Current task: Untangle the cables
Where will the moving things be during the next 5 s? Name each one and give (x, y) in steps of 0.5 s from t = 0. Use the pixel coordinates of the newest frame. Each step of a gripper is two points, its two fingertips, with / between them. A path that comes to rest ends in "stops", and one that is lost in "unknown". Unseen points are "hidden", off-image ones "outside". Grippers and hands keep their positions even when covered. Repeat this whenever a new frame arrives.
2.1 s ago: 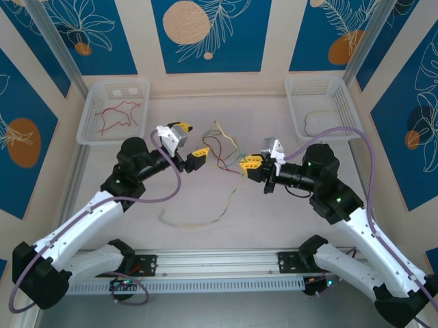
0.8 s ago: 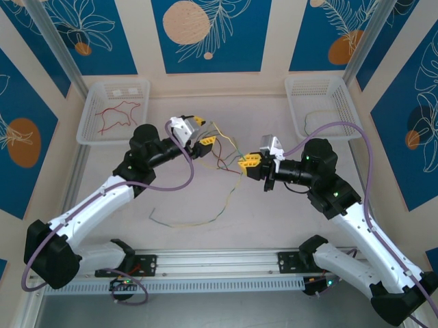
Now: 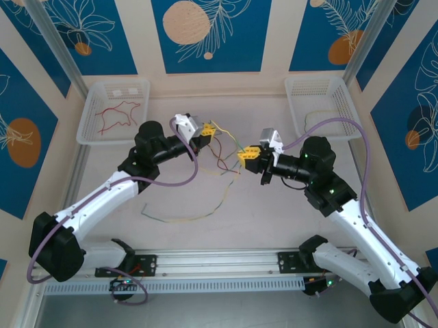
long yellow-green cable: (207, 183) (213, 187) (235, 181) (258, 175) (268, 167) (268, 164) (264, 170) (260, 170) (251, 166) (236, 144) (233, 140)
robot's left gripper: (214, 129)/(214, 129) (223, 133)/(223, 133) (243, 148)/(243, 148) (248, 144)/(251, 148) (253, 144)/(255, 148) (245, 143)/(248, 147) (235, 139)/(242, 148) (239, 141)/(243, 147) (233, 135)/(233, 135) (204, 127)/(204, 127) (202, 124)/(203, 124)
robot's right gripper: (239, 154)/(239, 154) (243, 137)/(243, 137) (245, 129)/(245, 129) (244, 126)/(244, 126) (240, 127)/(240, 127) (237, 129)/(237, 129) (235, 137)/(235, 137) (228, 137)/(228, 137) (231, 142)/(240, 133) (257, 148)/(270, 148) (239, 150)/(247, 161)

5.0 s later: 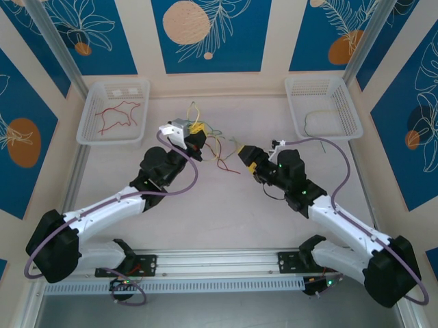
long yellow-green cable: (233, 140) (234, 138) (239, 137) (237, 133) (221, 134) (220, 141) (216, 145) (214, 148) (217, 147) (220, 147) (223, 147)
robot's left gripper: (202, 124)/(203, 124) (205, 126)/(205, 126) (202, 128)/(202, 129) (214, 130)/(214, 130) (217, 147)/(218, 147) (212, 145)/(213, 145) (215, 147)/(215, 148) (216, 149)/(217, 149) (224, 147)/(224, 148) (228, 147)/(228, 148) (228, 147)/(228, 148)
robot's right gripper: (239, 150)/(247, 161) (246, 138)/(250, 154) (257, 137)/(258, 142) (237, 118)/(237, 118) (208, 141)/(208, 141) (219, 148)/(219, 147) (215, 161)/(216, 161) (223, 162)/(223, 162) (220, 166)/(221, 166) (217, 170)/(217, 169) (226, 161)/(226, 161)

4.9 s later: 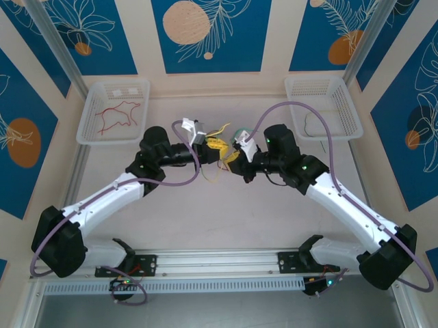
long yellow-green cable: (223, 147) (225, 146) (227, 145) (229, 145) (230, 147) (230, 148) (230, 147) (222, 142) (215, 138) (212, 137) (207, 136)
robot's left gripper: (228, 147)/(228, 148) (231, 147)/(231, 148) (233, 148)/(233, 150) (236, 148)/(236, 153) (237, 148)/(237, 152) (235, 142)/(236, 150) (237, 149)/(237, 149) (226, 135)/(226, 135) (220, 131)/(221, 131) (220, 129)/(220, 129) (214, 127)/(215, 127)
robot's right gripper: (225, 163)/(226, 162) (222, 163)/(223, 163) (226, 160)/(226, 159) (223, 161)/(223, 161) (225, 162)/(225, 162) (223, 165)/(223, 164) (220, 164)/(220, 164) (225, 170)/(235, 152) (214, 169)/(228, 150) (193, 169)/(207, 150) (196, 148)/(197, 147)

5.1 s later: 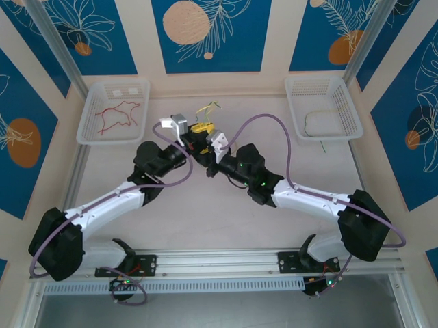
long yellow-green cable: (205, 135) (243, 120) (281, 104) (319, 89) (316, 102) (318, 109) stops
robot's left gripper: (213, 126)/(213, 127) (205, 124)/(219, 136) (183, 126)/(202, 141) (195, 150)/(212, 165) (194, 152)/(211, 168) (187, 151)/(207, 166) (179, 154)/(200, 159) (178, 158)/(197, 159) (174, 157)/(193, 158) stops
robot's right gripper: (196, 147)/(196, 146) (212, 142)/(213, 141) (258, 126)/(259, 125) (312, 106)/(313, 106) (306, 116)/(322, 114) (315, 104)/(338, 104) (246, 145)/(263, 144) (213, 164)/(226, 157) (218, 159)/(229, 154) (205, 166)/(215, 162) (229, 160)/(235, 152)

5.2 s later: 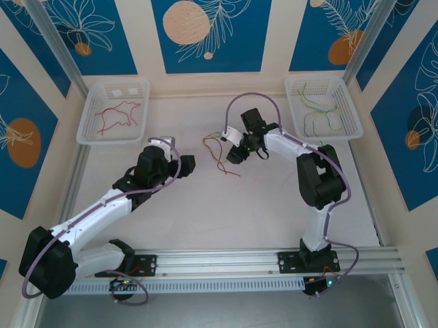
short yellow-green cable: (220, 146) (220, 146) (221, 147) (224, 150) (224, 150) (224, 150) (228, 152) (235, 157) (237, 161) (228, 165) (228, 164)
robot's left gripper: (172, 157)/(192, 157) (169, 158)/(188, 158) (168, 158)/(188, 158) (169, 159)/(188, 159) (170, 159)/(189, 160) (169, 159)/(189, 159) (168, 158)/(188, 158) (170, 161)/(190, 162) (184, 164)/(200, 166) (194, 162)/(211, 169) (201, 166)/(202, 166)
robot's right gripper: (229, 158)/(233, 148) (225, 158)/(226, 150) (225, 157)/(225, 157) (228, 166)/(228, 165) (230, 164)/(232, 156) (231, 168)/(231, 159) (232, 167)/(232, 165) (233, 169)/(233, 169) (226, 162)/(226, 162) (218, 162)/(218, 162) (219, 158)/(219, 158)

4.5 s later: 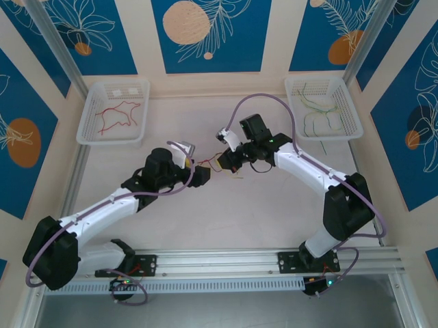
red cable: (213, 163) (211, 159) (206, 158) (201, 157) (171, 162) (176, 162) (181, 161) (186, 160) (188, 162) (186, 163) (185, 152)
short yellow-green cable: (228, 165) (228, 164) (236, 166) (227, 164) (180, 171) (185, 171) (189, 172) (193, 173) (193, 175) (193, 176) (220, 157)
robot's left gripper: (194, 162)/(211, 169) (201, 166)/(202, 167) (187, 158)/(188, 159) (156, 158)/(157, 158) (147, 158)/(147, 158) (174, 156)/(174, 156) (178, 153)/(179, 154) (181, 154)/(182, 154) (181, 154)/(181, 154) (180, 153)/(180, 154) (148, 159)/(149, 159)
robot's right gripper: (218, 162)/(218, 162) (219, 159)/(219, 159) (236, 153)/(236, 153) (261, 147)/(261, 147) (272, 147)/(272, 147) (208, 178)/(214, 170) (179, 197)/(184, 182) (174, 195)/(181, 180) (187, 185)/(195, 172) (194, 186)/(194, 186) (219, 161)/(219, 161)

